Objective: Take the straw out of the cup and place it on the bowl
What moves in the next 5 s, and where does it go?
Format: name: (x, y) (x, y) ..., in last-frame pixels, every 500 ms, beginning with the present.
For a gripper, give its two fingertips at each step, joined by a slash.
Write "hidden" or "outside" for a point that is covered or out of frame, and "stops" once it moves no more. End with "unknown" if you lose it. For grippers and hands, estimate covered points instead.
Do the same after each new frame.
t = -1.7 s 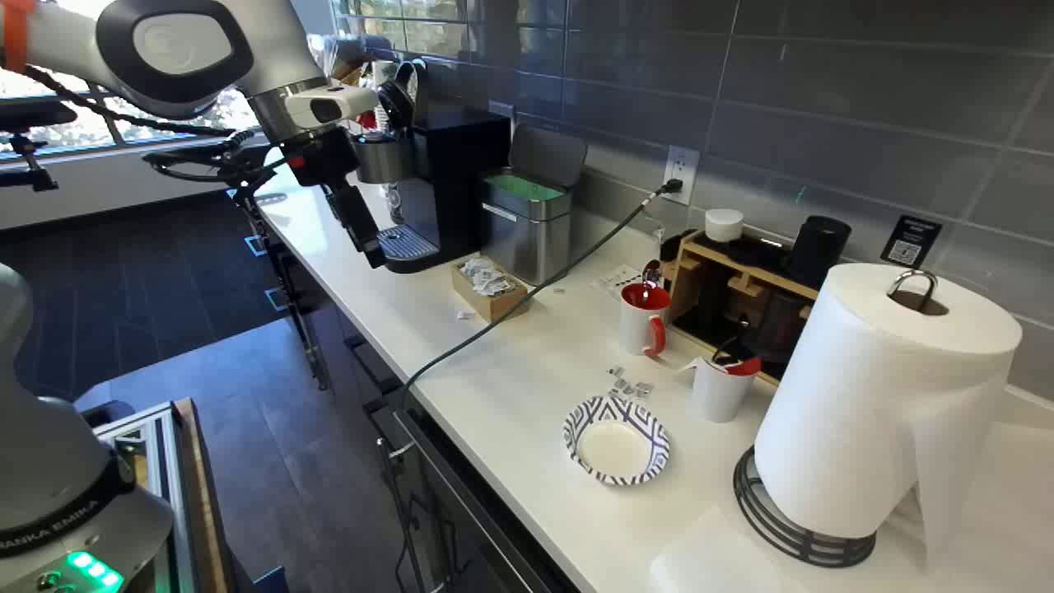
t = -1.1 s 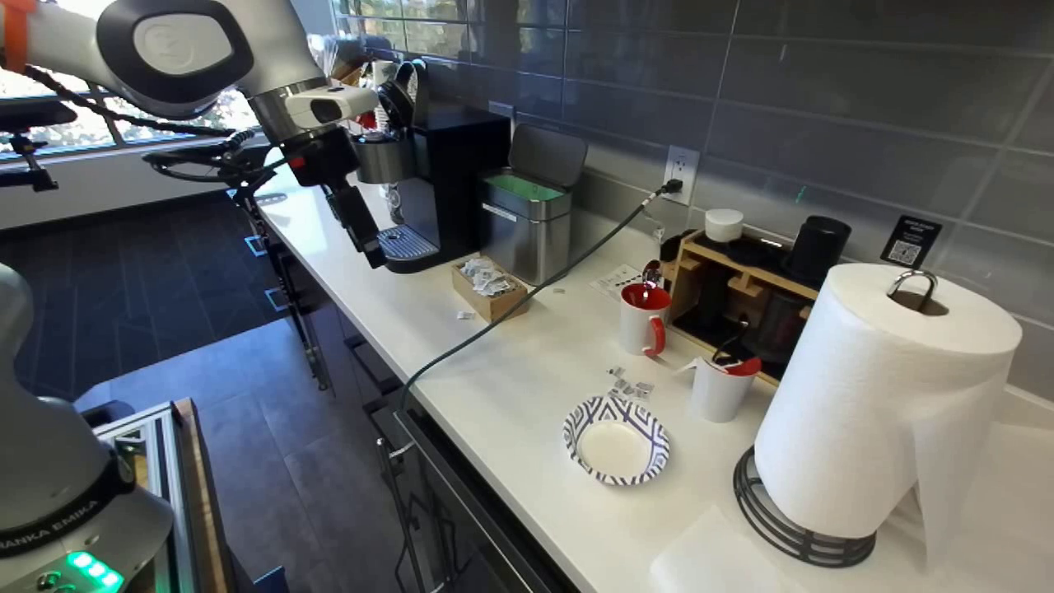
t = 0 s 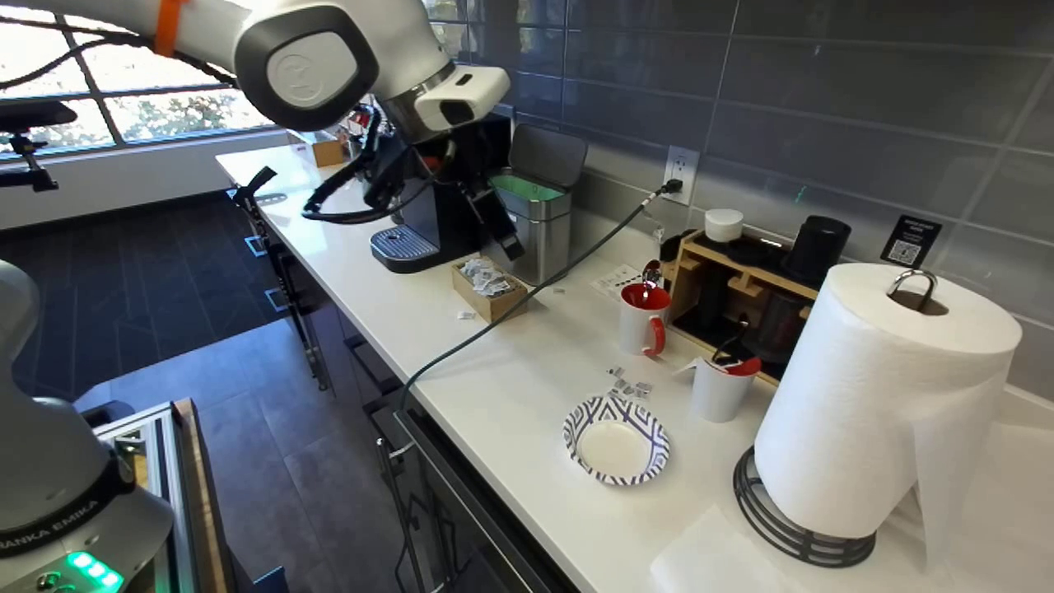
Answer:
gripper: (518, 256)/(500, 228) (575, 244)/(552, 220) (578, 242)/(554, 219) (586, 245)/(559, 222) (622, 271)/(589, 248) (627, 291)/(595, 267) (627, 297)/(596, 272) (620, 309)/(599, 280) (633, 314)/(619, 282) (633, 310)/(624, 285) (629, 302)/(627, 296)

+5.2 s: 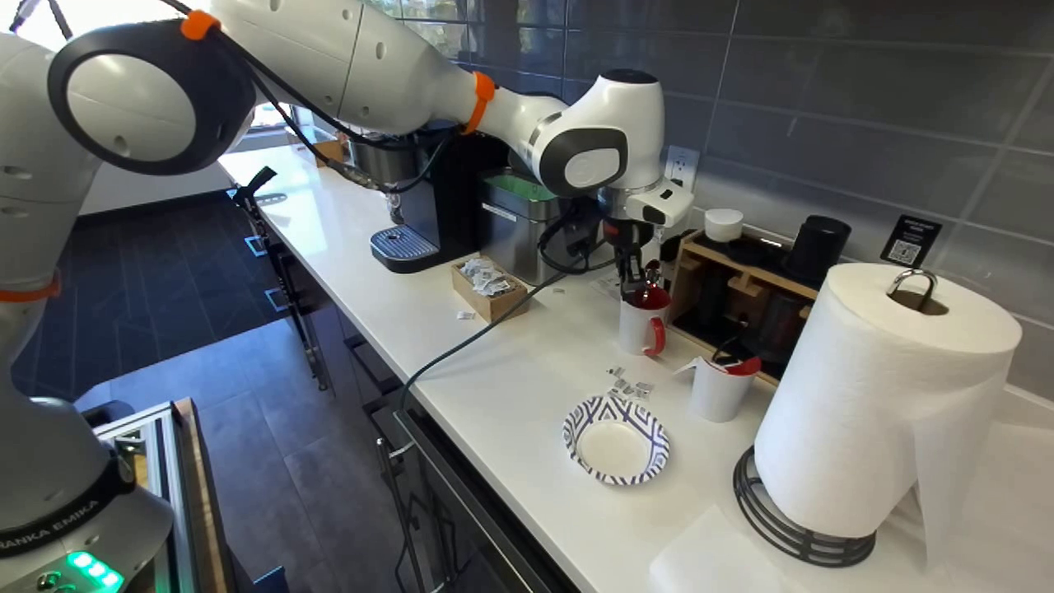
thin tan straw: (637, 311) (637, 301) (634, 287) (609, 277) (590, 323) (601, 385) (599, 384) (596, 368) (581, 362) (589, 376) (611, 395)
gripper: (628, 301)/(627, 298) (630, 292)/(630, 291) (627, 274)/(626, 273) (594, 270)/(593, 269) (575, 315)/(574, 313) (573, 359)/(572, 357) (576, 358)/(575, 356) (588, 332)/(588, 330) (551, 314)/(551, 314) (569, 330)/(568, 330) (593, 350)/(593, 349)

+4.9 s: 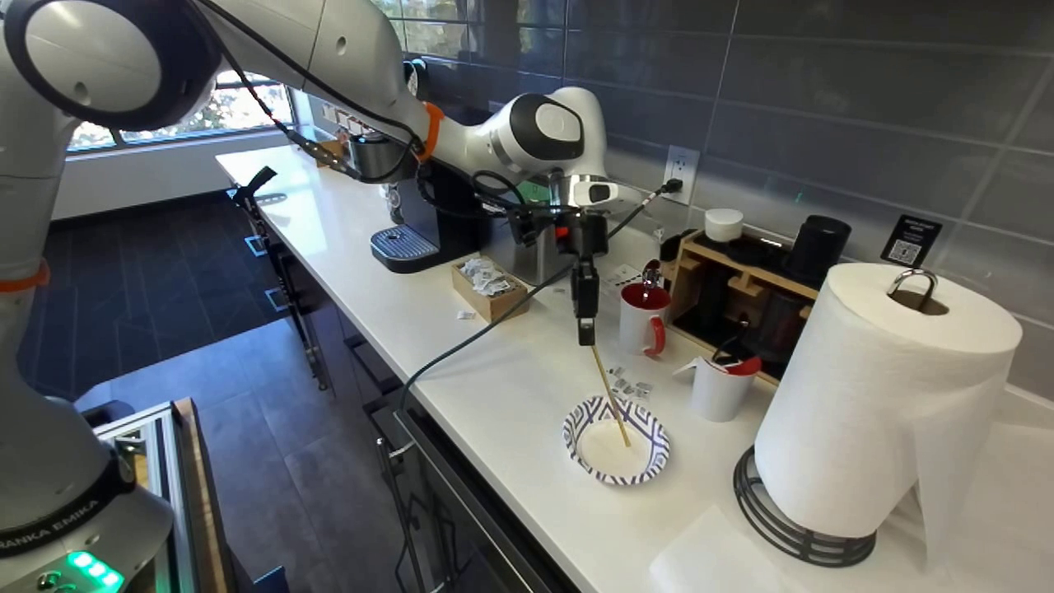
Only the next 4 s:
thin tan straw: (609, 392) (615, 403) (619, 409) (616, 418) (612, 422) stops
gripper: (589, 345)/(589, 345) (598, 356)/(597, 356) (602, 360)/(601, 360) (601, 369)/(598, 370) (610, 362)/(596, 365) (604, 356)/(582, 351) (626, 345)/(596, 327) (659, 324)/(617, 308) (626, 326)/(588, 295)

